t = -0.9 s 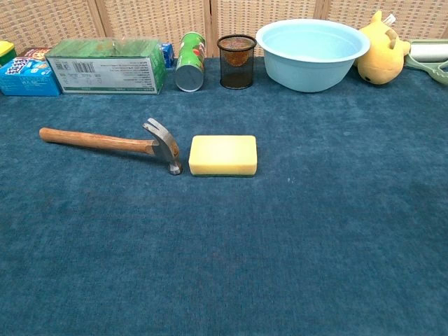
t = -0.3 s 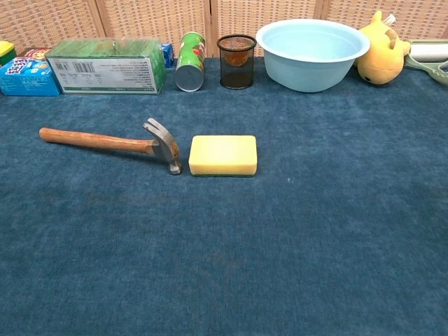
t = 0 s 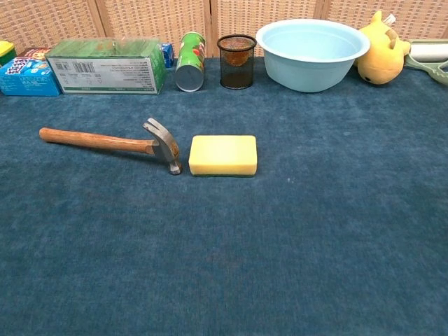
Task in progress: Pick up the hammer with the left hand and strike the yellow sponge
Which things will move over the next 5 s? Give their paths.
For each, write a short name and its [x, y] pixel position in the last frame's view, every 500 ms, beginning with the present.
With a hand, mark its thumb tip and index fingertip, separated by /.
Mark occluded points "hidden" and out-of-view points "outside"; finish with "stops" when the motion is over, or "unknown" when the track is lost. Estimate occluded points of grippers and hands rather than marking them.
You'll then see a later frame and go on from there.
claw hammer with wooden handle: [120, 144] [120, 144] [120, 144] [120, 144] [115, 140] [116, 115] [117, 94] [116, 85] [126, 108] [132, 77] [147, 107]
five-fingered robot hand: outside [55, 152]/[90, 111] [90, 151]/[118, 122] [101, 152]/[128, 132] [105, 146]/[125, 135] [108, 123]/[128, 119] [103, 101]/[125, 96] [97, 90]/[121, 82] [113, 113]/[133, 106] [117, 86]/[139, 79] [133, 114]/[152, 105]

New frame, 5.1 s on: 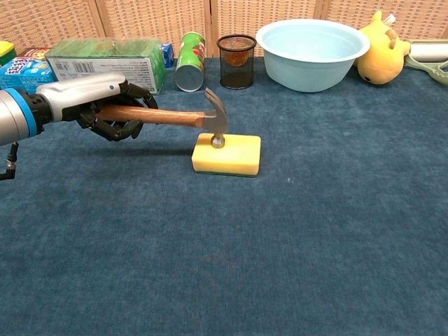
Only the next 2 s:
claw hammer with wooden handle: [151, 116] [146, 87] [71, 99] [85, 113] [121, 144]
five-fingered robot hand: [137, 123]/[155, 114] [134, 97]/[153, 97] [57, 108]/[78, 108] [73, 123]/[92, 120] [109, 162]/[138, 99]

